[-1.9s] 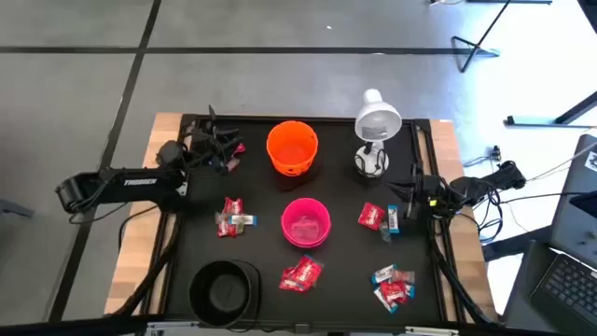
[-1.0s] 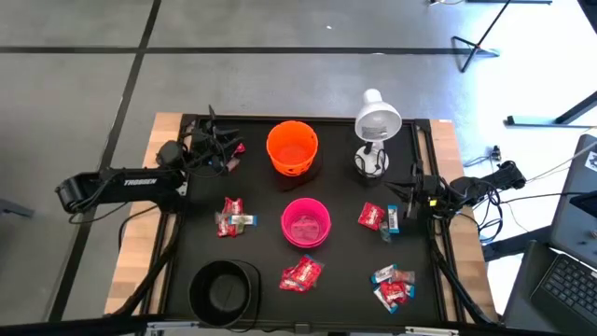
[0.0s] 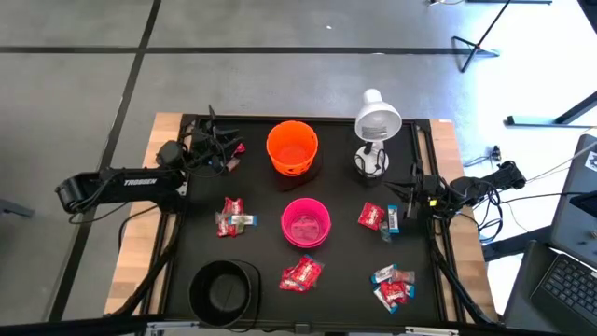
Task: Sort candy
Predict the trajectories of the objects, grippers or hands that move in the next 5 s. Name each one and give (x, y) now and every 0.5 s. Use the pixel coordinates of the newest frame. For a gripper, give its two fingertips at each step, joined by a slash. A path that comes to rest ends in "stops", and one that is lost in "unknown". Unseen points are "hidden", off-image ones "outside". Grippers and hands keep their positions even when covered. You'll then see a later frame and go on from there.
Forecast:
right gripper: (386, 184)/(388, 181) (386, 184)/(388, 181) (386, 184)/(388, 181) (386, 184)/(388, 181) (386, 184)/(388, 181) (389, 182)/(391, 180) (399, 176)/(401, 173) (398, 174)/(399, 171) (386, 177)/(388, 175) (382, 177)/(383, 175) (374, 181)/(376, 178)

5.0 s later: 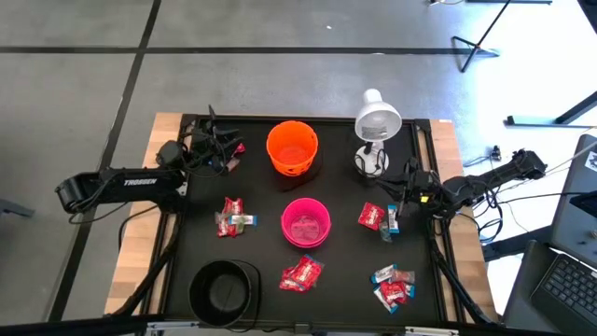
right gripper: (374, 181)/(376, 178) (369, 185)/(371, 182) (368, 188)/(370, 185) (370, 194)/(372, 189) (375, 202)/(378, 194) (376, 210)/(379, 198) (376, 216)/(381, 202) (375, 217)/(379, 203) (373, 219)/(377, 203) (371, 221)/(375, 204) (371, 223)/(373, 205)

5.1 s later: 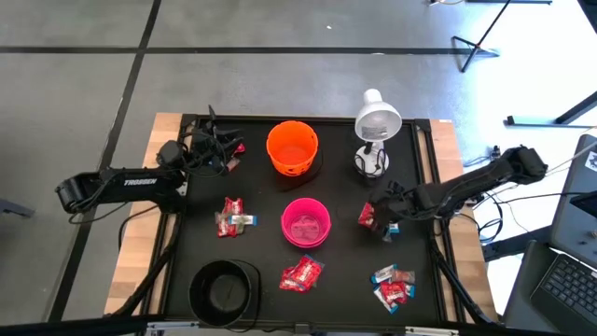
red candy packet: (371, 216) (370, 216) (370, 215) (371, 214) (366, 214) (360, 214) (355, 212) (353, 208) (347, 207) (337, 195) (322, 169)
right gripper: (370, 224)/(372, 205) (369, 223)/(370, 206) (369, 221)/(370, 210) (369, 217)/(370, 212) (365, 217)/(366, 213) (360, 215)/(361, 212) (355, 213)/(356, 210) (352, 208)/(353, 205) (346, 207)/(347, 203) (337, 196)/(337, 192) (321, 170)/(322, 166)

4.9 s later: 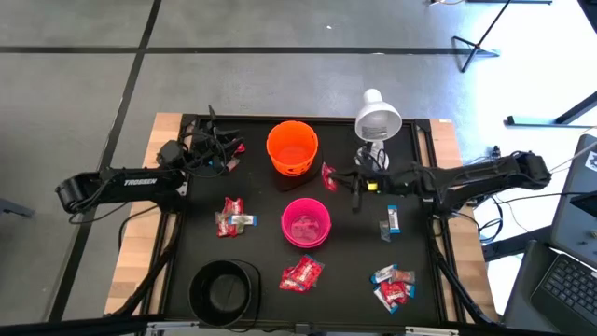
red candy packet: (329, 176) (301, 147) (295, 144) (289, 154) stops
right gripper: (328, 177)/(329, 174) (299, 148)/(300, 145) (295, 150)/(295, 137) (311, 163)/(311, 149) (332, 199)/(332, 185) (345, 216)/(346, 202) (354, 221)/(355, 207) (362, 227)/(363, 214) (375, 233)/(376, 220) (382, 234)/(383, 223) (382, 231)/(382, 227)

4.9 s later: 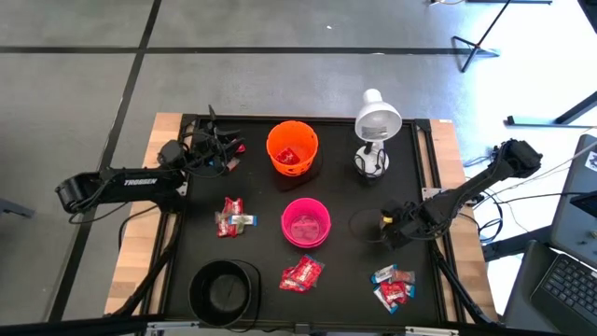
small clear-wrapped candy: (384, 231) (378, 229) (363, 224) (335, 217) (315, 217) (305, 221) stops
blue and white candy bar: hidden hidden hidden hidden (393, 219) (393, 219) (393, 219) (393, 219) (392, 219) (387, 222) (378, 226)
right gripper: (383, 231)/(383, 227) (378, 230)/(378, 226) (362, 226)/(363, 222) (335, 218)/(336, 214) (318, 216)/(319, 209) (333, 216)/(333, 205) (370, 219)/(370, 207) (387, 224)/(387, 212) (390, 223)/(391, 217) (386, 225)/(387, 221) (377, 229)/(379, 225)

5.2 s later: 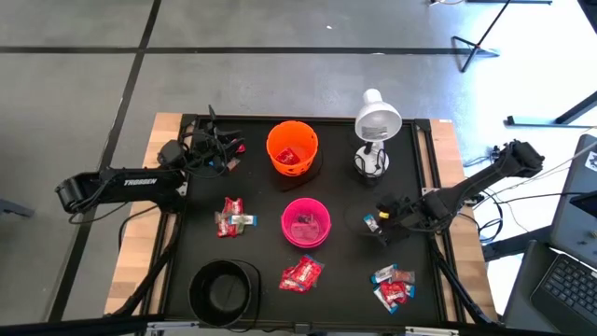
blue and white candy bar: (375, 228) (374, 228) (374, 227) (372, 228) (366, 231) (359, 233) (360, 234) (360, 232) (355, 229) (339, 226) (327, 230)
left gripper: (241, 131)/(243, 140) (241, 131)/(243, 140) (241, 135)/(244, 143) (264, 153)/(264, 165) (272, 171)/(271, 182) (281, 189)/(277, 200) (281, 187)/(278, 199) (282, 184)/(279, 196) (279, 189)/(276, 199) (270, 205)/(268, 209) (306, 204)/(304, 219)
right gripper: (374, 231)/(376, 227) (373, 231)/(375, 227) (373, 230)/(375, 226) (371, 231)/(373, 227) (365, 233)/(367, 230) (359, 236)/(361, 232) (360, 238)/(362, 234) (360, 236)/(362, 232) (355, 234)/(357, 230) (341, 234)/(342, 230) (331, 239)/(333, 235)

